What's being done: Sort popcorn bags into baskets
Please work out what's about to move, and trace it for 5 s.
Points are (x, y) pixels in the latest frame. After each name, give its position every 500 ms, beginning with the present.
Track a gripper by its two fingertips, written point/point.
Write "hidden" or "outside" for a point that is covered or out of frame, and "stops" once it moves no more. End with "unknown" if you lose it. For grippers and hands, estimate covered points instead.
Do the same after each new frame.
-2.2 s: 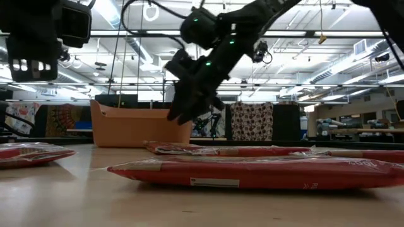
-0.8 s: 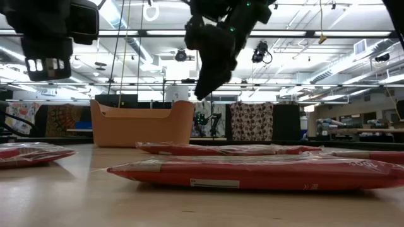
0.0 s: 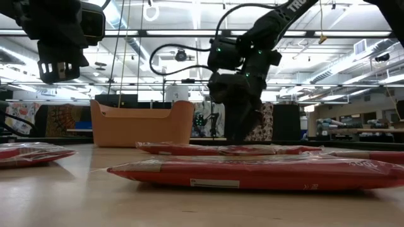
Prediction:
red popcorn bag: (182, 149) (183, 148) (183, 148) (185, 140) (185, 126) (173, 109) (154, 84) (153, 79) (148, 65) (140, 80) (136, 102)
robot's left gripper: (85, 65)/(86, 50) (85, 65)/(86, 50) (82, 62)/(82, 45) (119, 56)/(121, 40) (135, 76)/(141, 53) (137, 98)/(141, 81) (140, 92)/(141, 82) (140, 81)/(140, 77) (138, 66)/(138, 62) (130, 85)/(131, 82) (126, 104)/(127, 102)
robot's right gripper: (227, 137)/(235, 146) (228, 149)/(235, 154) (233, 159)/(234, 159) (221, 114)/(221, 114) (223, 110)/(223, 110) (209, 87)/(209, 87) (198, 71)/(198, 71) (197, 52)/(197, 54) (217, 23)/(220, 25) (215, 22)/(218, 25) (214, 13)/(217, 17)

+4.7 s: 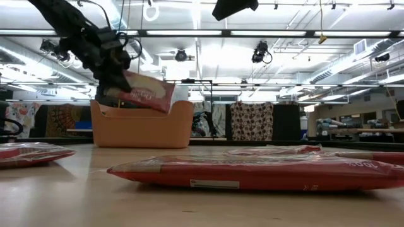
red popcorn bag: (140, 91) (134, 110) hidden hidden hidden hidden hidden hidden hidden hidden hidden
red popcorn bag: (272, 151) (272, 151) (272, 151) (272, 151) (272, 151) (272, 151) (270, 150) (263, 149) (244, 144) (227, 141) (230, 146)
robot's left gripper: (130, 94)/(131, 91) (124, 107)/(127, 103) (131, 89)/(135, 86) (140, 62)/(139, 49) (108, 59)/(104, 42) (120, 65)/(117, 51) (126, 62)/(124, 48) (129, 60)/(127, 46) (140, 57)/(139, 43) (151, 26)/(152, 11) (148, 22)/(148, 6)
robot's right gripper: (214, 17)/(217, 21) (214, 12)/(218, 16) (216, 15)/(219, 18) (237, 55)/(238, 60) (267, 90)/(267, 94) (311, 124)/(300, 126) (320, 150)/(307, 148) (303, 157)/(302, 157) (272, 123)/(272, 123) (222, 67)/(222, 67) (226, 98)/(227, 102)

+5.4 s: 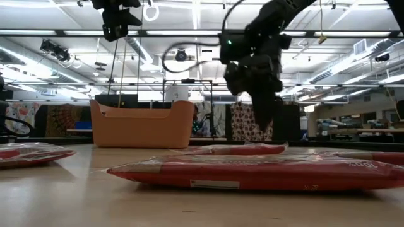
red popcorn bag: (232, 150) (232, 150) (234, 148) (232, 136) (207, 110) (162, 81) (124, 72) (136, 114) hidden hidden hidden
robot's left gripper: (140, 25)/(140, 8) (139, 27)/(139, 10) (140, 27)/(140, 11) (141, 29)/(141, 13) (153, 18)/(153, 2) outside outside outside outside outside outside
robot's right gripper: (257, 123)/(261, 130) (271, 141)/(280, 151) (275, 155)/(280, 160) (277, 143)/(277, 143) (239, 87)/(239, 87) (187, 54)/(187, 54) (150, 56)/(150, 56) (160, 88)/(161, 88) (171, 97)/(174, 100) (195, 86)/(197, 88) (215, 83)/(216, 84)

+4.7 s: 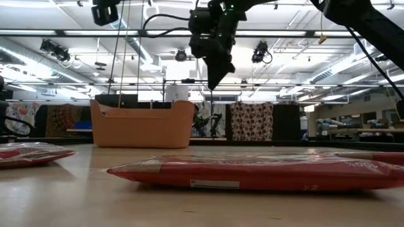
red popcorn bag: (18, 154) (18, 154) (18, 154) (18, 154) (18, 154) (18, 154) (18, 154) (18, 154) (22, 154) (30, 153) (156, 149)
robot's left gripper: outside outside (104, 10)/outside (103, 42)/(104, 30) (96, 65)/(91, 55) (98, 60)/(91, 49) (50, 90)/(31, 79) (35, 134)/(9, 127) (75, 115)/(61, 100) (13, 158)/outside (129, 126)/(128, 118)
robot's right gripper: (210, 87)/(211, 89) (221, 85)/(222, 86) (220, 64)/(221, 66) (208, 38)/(209, 40) (201, 25)/(201, 26) (186, 31)/(186, 32) (203, 45)/(203, 46) (220, 40)/(220, 42) stops

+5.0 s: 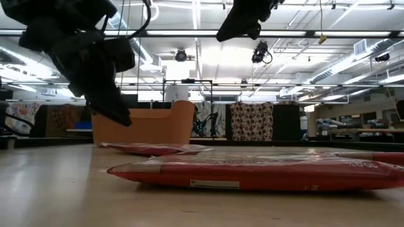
red popcorn bag: (156, 149) (156, 149) (156, 149) (156, 149) (151, 149) (169, 136) (178, 90) (172, 69) (163, 60) (160, 72) (157, 85)
robot's left gripper: (129, 126)/(128, 118) (122, 129)/(121, 122) (114, 139)/(114, 138) (114, 139)/(114, 138) (111, 141)/(111, 137) (110, 101)/(111, 89) (135, 90)/(142, 68) (153, 72)/(159, 53) (159, 60)/(159, 57) (153, 54)/(154, 51) (149, 75)/(149, 73)
robot's right gripper: (218, 39)/(219, 41) (207, 78)/(209, 83) (196, 123)/(206, 132) (189, 145)/(199, 150) (192, 153)/(196, 154) (214, 127)/(214, 127) (219, 84)/(219, 84) (214, 63)/(214, 63) (205, 50)/(206, 52) (225, 17)/(227, 20) (222, 17)/(225, 22)

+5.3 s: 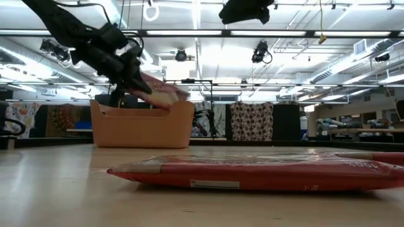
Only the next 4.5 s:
red popcorn bag: (155, 92) (147, 101) (143, 111) (139, 121) stops
robot's left gripper: (151, 94)/(152, 93) (147, 104)/(151, 100) (141, 101)/(150, 95) (141, 67)/(148, 61) (150, 48)/(150, 35) (132, 56)/(132, 41) (62, 46)/(48, 20) outside outside outside
robot's right gripper: (220, 18)/(223, 23) (221, 15)/(224, 21) (221, 15)/(224, 21) (221, 15)/(224, 21) (221, 23)/(224, 28) (218, 25)/(221, 31) (220, 30)/(222, 35) (220, 30)/(222, 35) (219, 29)/(222, 34) (217, 25)/(219, 31)

